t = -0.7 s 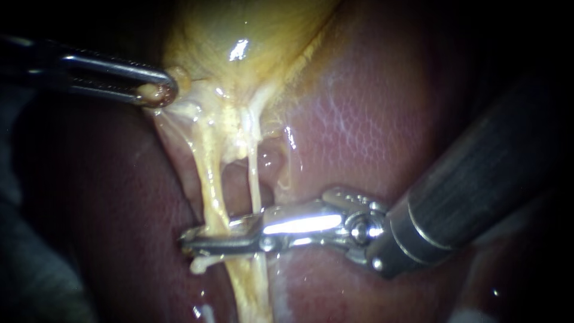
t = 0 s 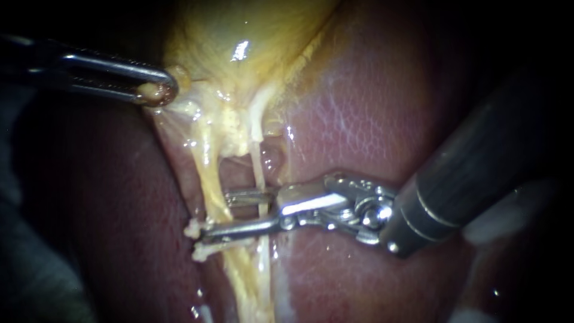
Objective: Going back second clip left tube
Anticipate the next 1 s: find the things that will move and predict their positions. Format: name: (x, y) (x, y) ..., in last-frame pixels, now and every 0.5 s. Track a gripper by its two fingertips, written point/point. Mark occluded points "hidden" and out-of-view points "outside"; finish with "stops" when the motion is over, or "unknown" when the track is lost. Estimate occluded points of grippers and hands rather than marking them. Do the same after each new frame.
right gripper: (210, 196)/(198, 237) (269, 177)/(263, 232) (343, 148)/(343, 214)

